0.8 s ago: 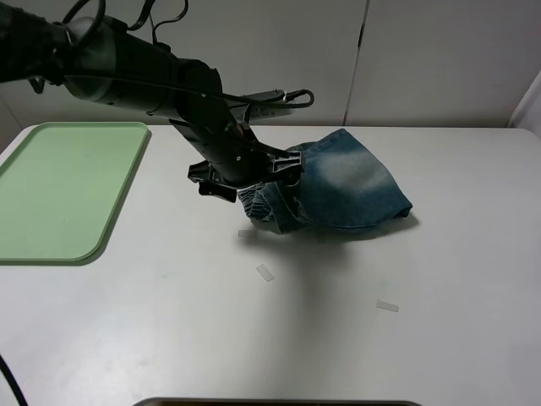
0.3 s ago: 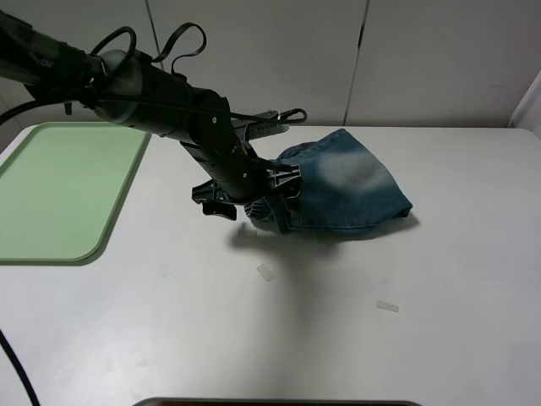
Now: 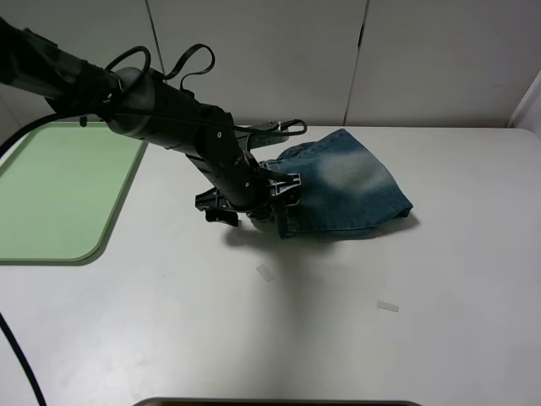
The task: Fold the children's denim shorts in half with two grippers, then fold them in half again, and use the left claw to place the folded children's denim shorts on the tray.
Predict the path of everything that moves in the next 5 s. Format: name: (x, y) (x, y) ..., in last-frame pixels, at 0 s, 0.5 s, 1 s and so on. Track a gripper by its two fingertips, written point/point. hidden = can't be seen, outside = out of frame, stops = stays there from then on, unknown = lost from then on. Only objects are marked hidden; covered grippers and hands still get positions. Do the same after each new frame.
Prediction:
folded blue denim shorts: (330, 185) (332, 184) (336, 181) (331, 181) (277, 183) (187, 179) (101, 174) (54, 171) (49, 181) stops
black robot gripper: (237, 223)/(296, 202) (249, 214)/(296, 196) (273, 198)/(279, 193) (268, 193)/(274, 189) (213, 172)/(219, 169) (130, 150)/(137, 147) (45, 140)/(53, 137) (0, 130)/(2, 128) (0, 149)/(4, 146) (0, 159)/(7, 157) (0, 165)/(8, 162)

